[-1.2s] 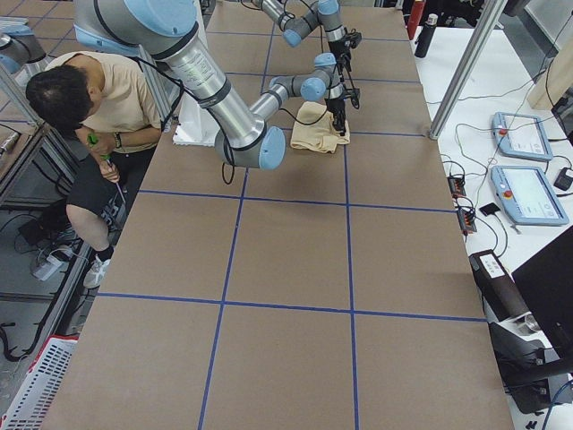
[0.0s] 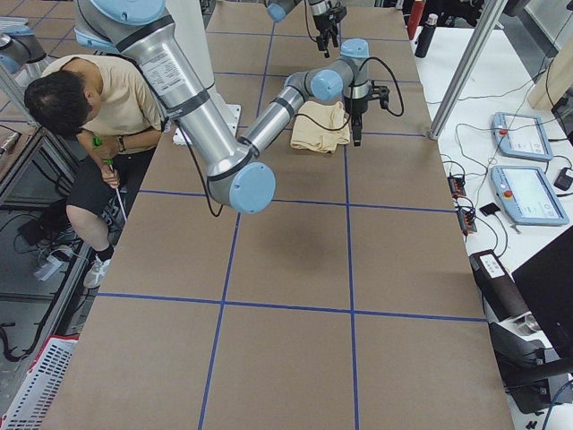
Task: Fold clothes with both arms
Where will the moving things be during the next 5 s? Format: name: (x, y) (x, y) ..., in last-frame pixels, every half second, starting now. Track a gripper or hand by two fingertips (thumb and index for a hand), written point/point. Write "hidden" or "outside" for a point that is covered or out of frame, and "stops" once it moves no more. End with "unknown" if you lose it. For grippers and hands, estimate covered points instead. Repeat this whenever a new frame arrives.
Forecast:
hand on the right: (95, 143)/(94, 150) outside outside outside (97, 143)/(95, 151) (98, 143)/(96, 151) (98, 143)/(97, 151) (101, 143)/(99, 151) stops
robot's left gripper: (335, 43)/(326, 53) (337, 3)/(326, 14) outside outside outside outside outside outside stops
robot's right gripper: (355, 139)/(357, 155) (335, 212)/(345, 235) (292, 269)/(295, 300) (281, 284)/(281, 316) (286, 277)/(286, 309) stops

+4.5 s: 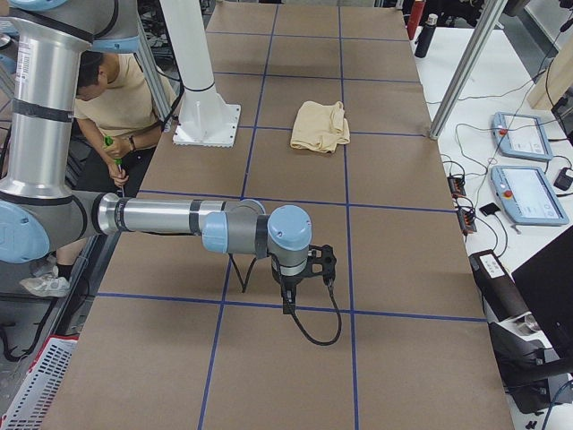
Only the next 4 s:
hand on the right: (107, 143)/(105, 150) (104, 145)/(102, 153) (102, 144)/(100, 152) (100, 144)/(99, 151) (98, 144)/(97, 151) stops

